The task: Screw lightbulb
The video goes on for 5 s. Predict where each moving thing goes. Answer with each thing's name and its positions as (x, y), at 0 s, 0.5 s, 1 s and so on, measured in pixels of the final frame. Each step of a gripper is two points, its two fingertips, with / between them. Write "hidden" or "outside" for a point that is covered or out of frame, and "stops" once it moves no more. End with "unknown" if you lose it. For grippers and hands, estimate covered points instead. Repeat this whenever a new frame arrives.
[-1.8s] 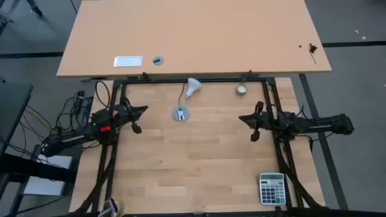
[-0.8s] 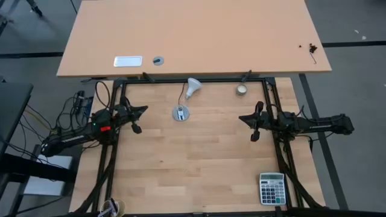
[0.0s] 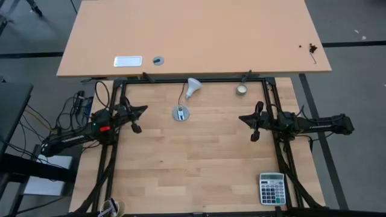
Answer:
white lightbulb: (193, 87) (193, 87) (193, 87) (193, 87) (193, 87) (193, 87) (193, 87) (193, 87) (193, 87) (195, 84) (202, 82)
robot's left gripper: (148, 107)/(148, 107) (145, 104)/(145, 104) (145, 100)/(145, 101) (165, 99)/(165, 101) (184, 91)/(188, 95) (186, 86)/(191, 91) (186, 85)/(191, 90) (186, 87)/(191, 92) (185, 91)/(190, 96) (187, 90)/(189, 93) (194, 86)/(196, 89)

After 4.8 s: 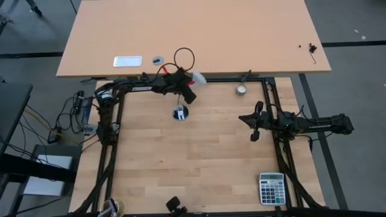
white lightbulb: (197, 81) (211, 84) (218, 86) (215, 88) (215, 91) (216, 92) (221, 85) (226, 81) (222, 85) (211, 92) (202, 98)
round silver bulb socket: (180, 113) (180, 113) (180, 113) (180, 113) (180, 113) (180, 113) (180, 113) (180, 113) (181, 113) (184, 114) (191, 114)
robot's left gripper: (189, 87)/(191, 90) (205, 89)/(206, 92) (213, 93)/(213, 97) (212, 96)/(212, 100) (212, 99)/(211, 103) (212, 98)/(211, 103) (207, 90)/(206, 95) (186, 93)/(186, 93) (178, 100)/(178, 100) (181, 108)/(181, 108) (190, 114)/(190, 114)
robot's right gripper: (239, 117)/(239, 117) (241, 113)/(242, 113) (244, 105)/(244, 105) (220, 102)/(222, 95) (206, 100)/(211, 89) (207, 98)/(210, 91) (212, 90)/(215, 83) (218, 89)/(221, 82) (217, 93)/(220, 88) (208, 101)/(211, 95) (198, 108)/(200, 103)

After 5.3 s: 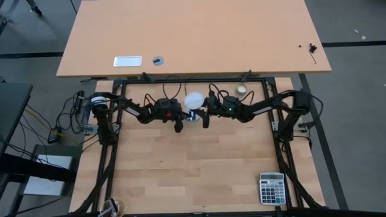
robot's left gripper: (191, 115)/(191, 115) (190, 114)/(190, 114) (187, 111)/(187, 111) (187, 97)/(187, 97) (191, 95)/(191, 95) (191, 96)/(191, 96) (192, 98)/(192, 98) (191, 98)/(191, 98) (194, 101)/(194, 101) stops

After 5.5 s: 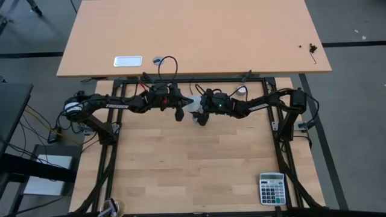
white lightbulb: (194, 104) (195, 102) (199, 99) (199, 99) (197, 100) (195, 101) (199, 101) (198, 99) stops
robot's left gripper: (193, 101)/(193, 101) (196, 98)/(196, 98) (197, 96)/(197, 96) (197, 95)/(197, 95) (197, 94)/(197, 94) (199, 98)/(199, 98) (198, 99)/(198, 99) (194, 113)/(194, 113) (195, 114)/(195, 114) stops
robot's right gripper: (189, 111)/(193, 99) (190, 107)/(192, 102) (194, 106)/(196, 101) (194, 104)/(197, 99) (193, 107)/(195, 102) (192, 108)/(193, 103) (196, 107)/(198, 102) (196, 105)/(198, 100) stops

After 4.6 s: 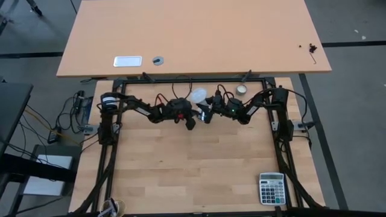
white lightbulb: (199, 97) (199, 97) (197, 98) (194, 101) stops
round silver bulb socket: (204, 115) (201, 113) (197, 113) (192, 113) stops
robot's left gripper: (199, 112)/(199, 112) (196, 113)/(196, 113) (189, 105)/(189, 105) (188, 99)/(188, 99) (188, 99)/(188, 99) (186, 101)/(186, 101) (181, 97)/(181, 97) (180, 96)/(180, 96) (182, 91)/(182, 91) (185, 91)/(185, 91) (188, 92)/(188, 92)
robot's right gripper: (196, 103)/(198, 99) (196, 103)/(198, 98) (194, 104)/(195, 99) (187, 108)/(188, 104) stops

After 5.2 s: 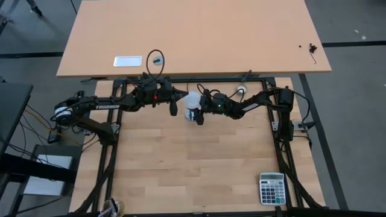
robot's left gripper: (188, 92)/(188, 92) (188, 92)/(188, 92) (186, 93)/(186, 93) (193, 98)/(193, 98) (192, 99)/(192, 99) stops
robot's right gripper: (187, 107)/(188, 102) (185, 108)/(187, 103) (185, 107)/(187, 102) (186, 107)/(187, 102) (186, 108)/(188, 103) (186, 108)/(189, 101) (191, 110)/(194, 101) (196, 110)/(199, 100) (199, 101)/(201, 95) (201, 94)/(201, 93) (198, 98)/(198, 98)

